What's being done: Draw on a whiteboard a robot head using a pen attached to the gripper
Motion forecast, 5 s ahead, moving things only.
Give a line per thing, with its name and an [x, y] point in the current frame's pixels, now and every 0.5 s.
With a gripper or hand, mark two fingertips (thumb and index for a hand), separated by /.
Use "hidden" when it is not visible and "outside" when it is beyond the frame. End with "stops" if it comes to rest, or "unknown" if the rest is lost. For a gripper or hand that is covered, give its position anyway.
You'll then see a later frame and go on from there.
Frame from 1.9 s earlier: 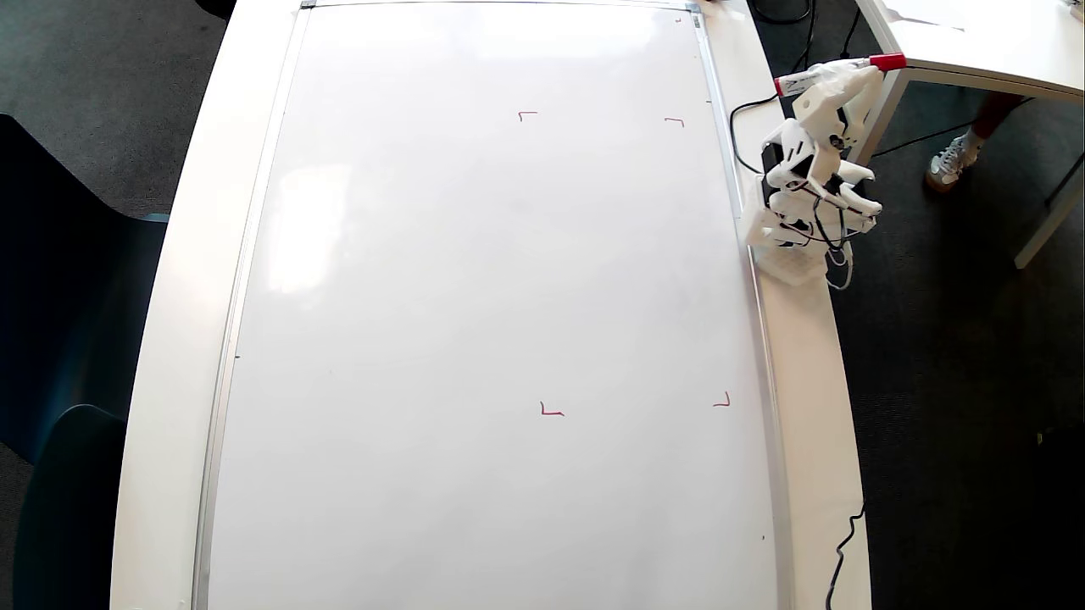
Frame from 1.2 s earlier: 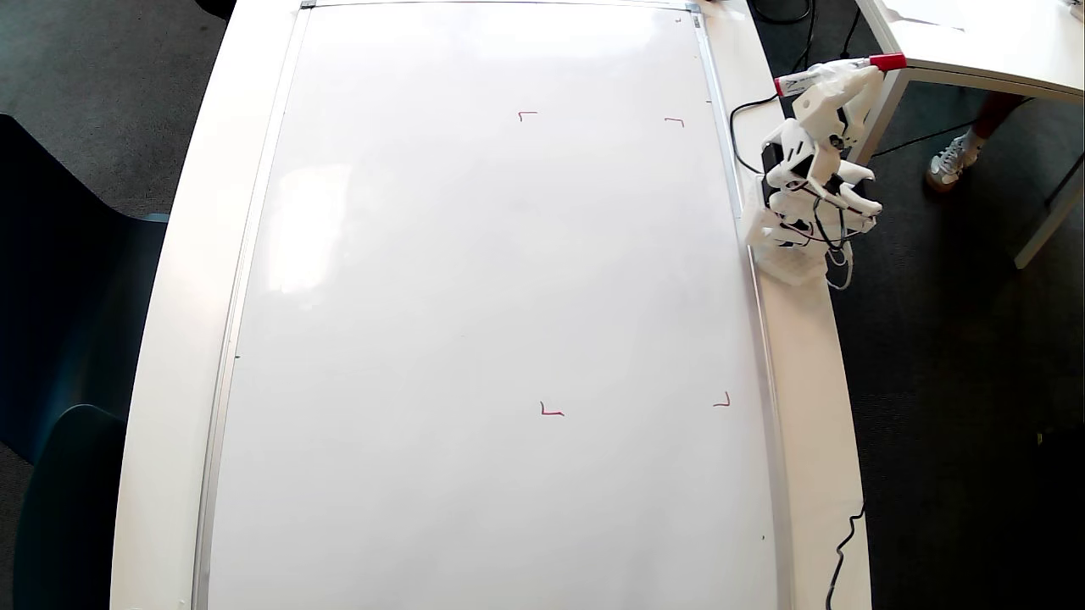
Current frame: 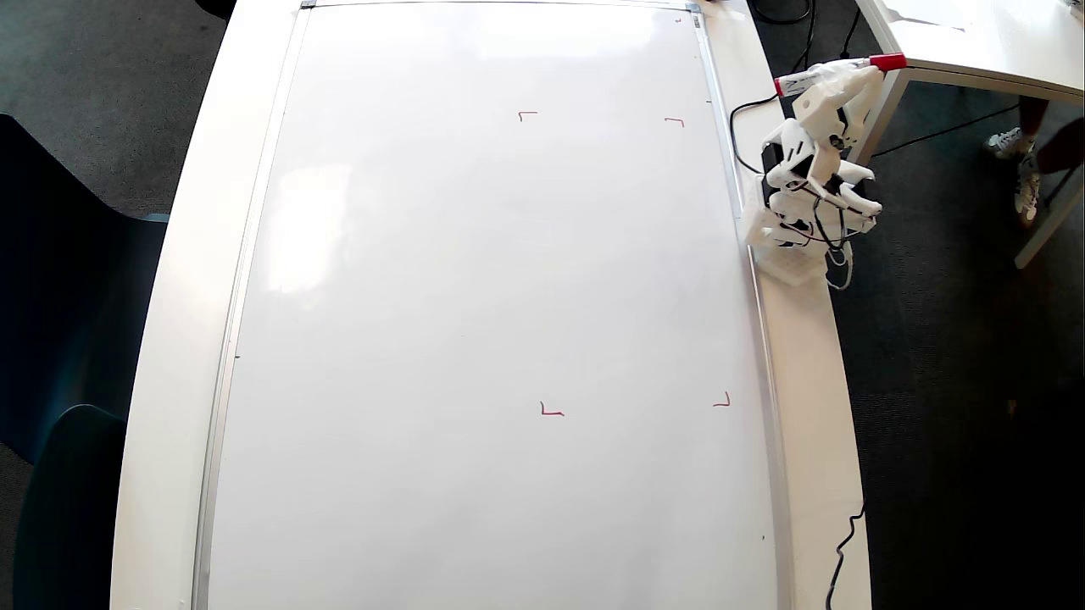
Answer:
white marker pen with red end: [836, 75] [836, 75] [838, 71] [848, 54] hidden [654, 132] [634, 180] [597, 238] [572, 259] [573, 275] [575, 290]
red marker cap: [888, 63] [888, 63] [890, 63] hidden [853, 607] [830, 603] [815, 600] [824, 601] [838, 603] hidden hidden
human hand with wristwatch: outside [976, 98]/[968, 86] [894, 141]/[886, 118] [897, 474]/[882, 462] [881, 604]/[858, 597] outside outside [850, 608]/[834, 600] [841, 608]/[831, 595] outside outside
gripper: [876, 69]/[876, 69] [876, 69]/[876, 69] [876, 69]/[876, 69] [887, 67]/[887, 67] outside [622, 61]/[622, 61] [620, 254]/[620, 254] [596, 299]/[596, 299] [570, 319]/[570, 319] [573, 329]/[573, 329] [582, 343]/[582, 343]

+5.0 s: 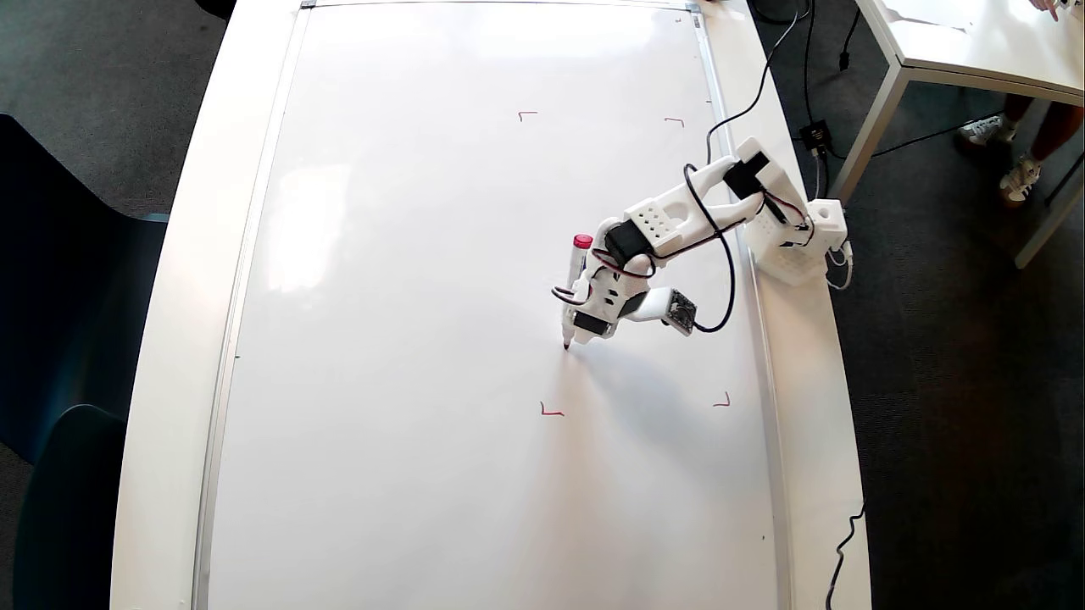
white marker pen with red end: [575, 290] [575, 290] [631, 271] [660, 264] [656, 234] [646, 176] [656, 132] [614, 108] [567, 114] [543, 149] [546, 227]
gripper: [582, 343]/[582, 343] [589, 342]/[589, 342] [650, 316]/[650, 316] [687, 303]/[687, 303] [676, 279]/[676, 279] [671, 225]/[671, 225] [668, 178]/[668, 178] [620, 152]/[620, 152] [573, 160]/[573, 160] [551, 194]/[551, 194] [556, 278]/[556, 278]

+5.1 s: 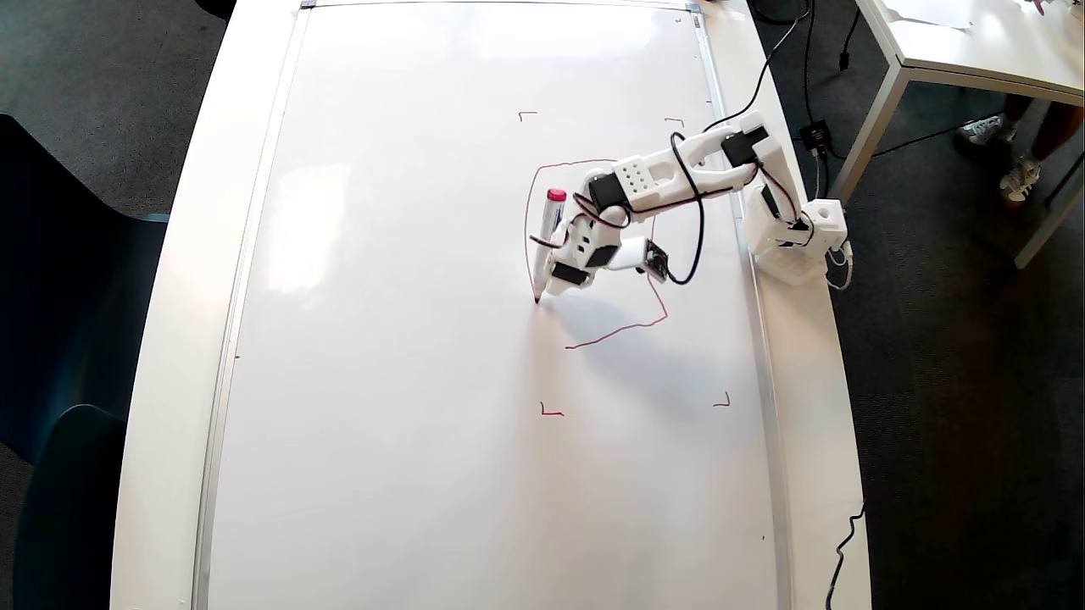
white marker pen with red end: [548, 244] [563, 291] [580, 269] [597, 247] [596, 254] [571, 270] [555, 246] [566, 227] [587, 230] [598, 241] [597, 205]
gripper: [562, 297]/[562, 297] [582, 344]/[582, 344] [582, 320]/[582, 320] [616, 287]/[616, 287] [616, 302]/[616, 302] [581, 319]/[581, 319] [572, 296]/[572, 296] [583, 272]/[583, 272] [611, 272]/[611, 272] [621, 294]/[621, 294] [613, 248]/[613, 248]

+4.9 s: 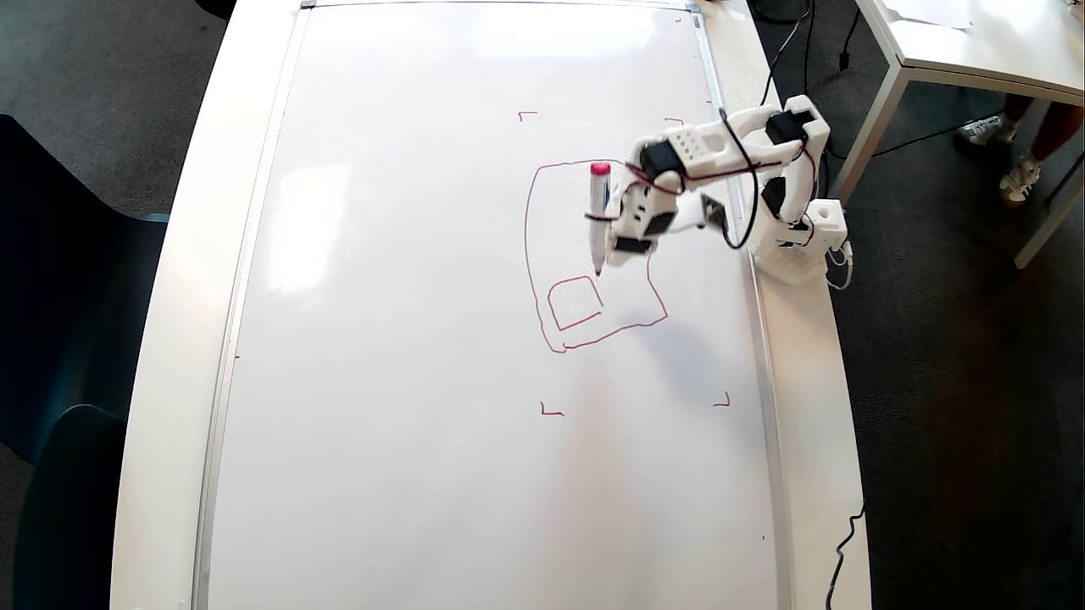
white marker pen with red end: [598, 217] [593, 156] [580, 163] [567, 171] [554, 178] [551, 159] [552, 146] [571, 158] [579, 162] [590, 172] [619, 200]
gripper: [615, 265]/[615, 265] [607, 203]/[607, 203] [605, 210]/[605, 210] [596, 217]/[596, 217] [569, 224]/[569, 224] [557, 208]/[557, 208] [562, 185]/[562, 185] [599, 193]/[599, 193] [602, 214]/[602, 214] [614, 211]/[614, 211] [646, 245]/[646, 245]

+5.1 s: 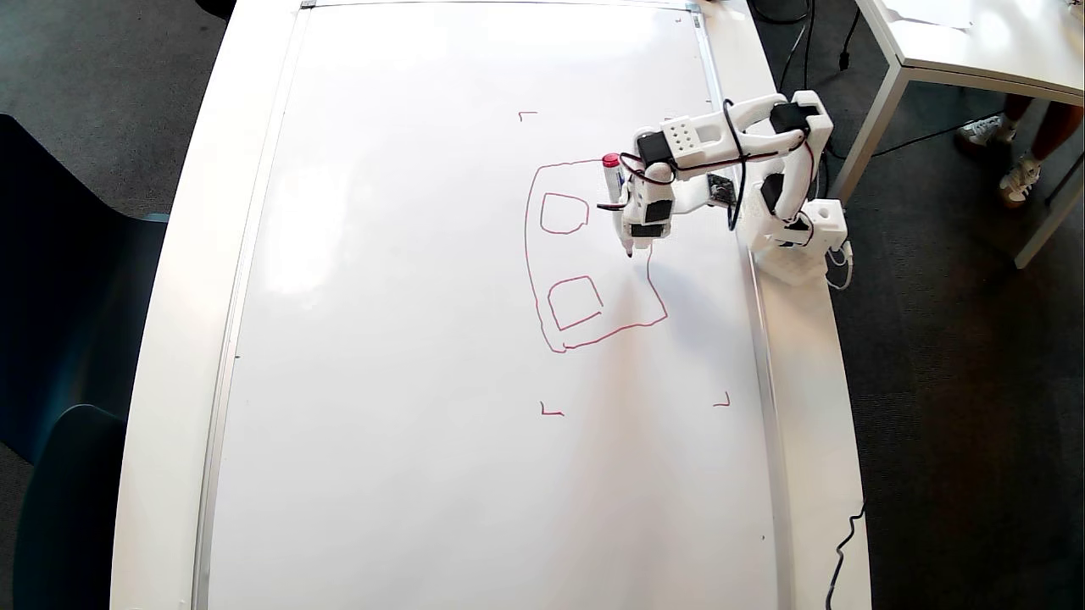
white marker pen with red end: [621, 203] [618, 209] [614, 212] [601, 198] [590, 186] [612, 188] [620, 205] [591, 194] [552, 192] [525, 203] [506, 210]
gripper: [644, 245]/[644, 245] [639, 250]/[639, 250] [629, 256]/[629, 256] [608, 243]/[608, 243] [612, 227]/[612, 227] [639, 228]/[639, 228] [652, 248]/[652, 248] [625, 235]/[625, 235] [568, 237]/[568, 237] [542, 247]/[542, 247] [529, 254]/[529, 254]

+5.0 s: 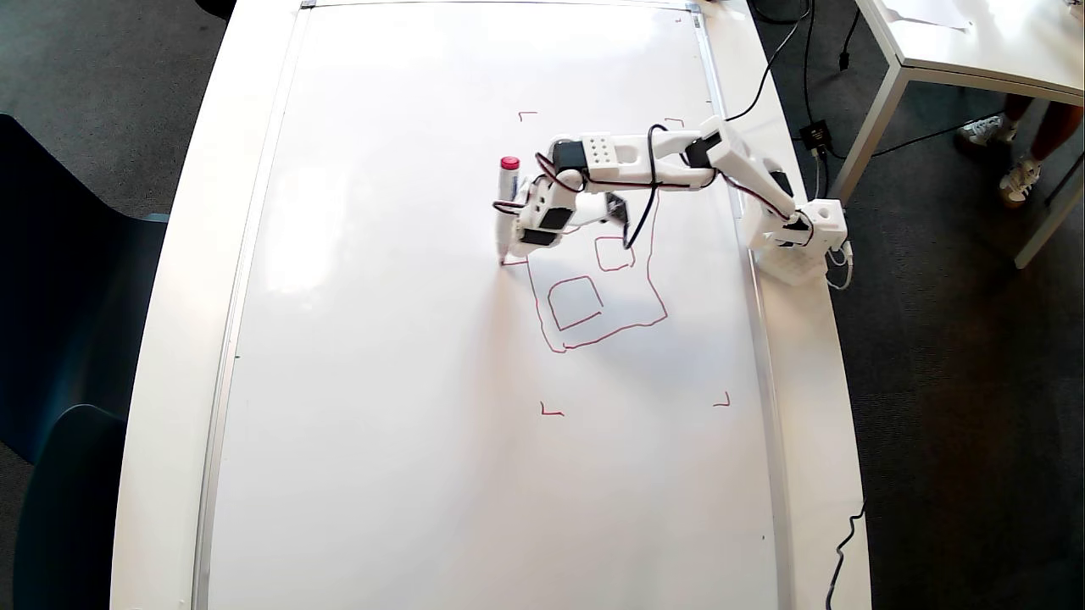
white marker pen with red end: [505, 210] [497, 220] [488, 230] [479, 224] [482, 200] [506, 196] [515, 202] [558, 135] [609, 102] [666, 90] [719, 83]
gripper: [522, 255]/[522, 255] [506, 261]/[506, 261] [507, 276]/[507, 276] [487, 275]/[487, 275] [486, 245]/[486, 245] [523, 239]/[523, 239] [519, 261]/[519, 261] [513, 175]/[513, 175] [600, 146]/[600, 146] [617, 85]/[617, 85] [708, 55]/[708, 55]

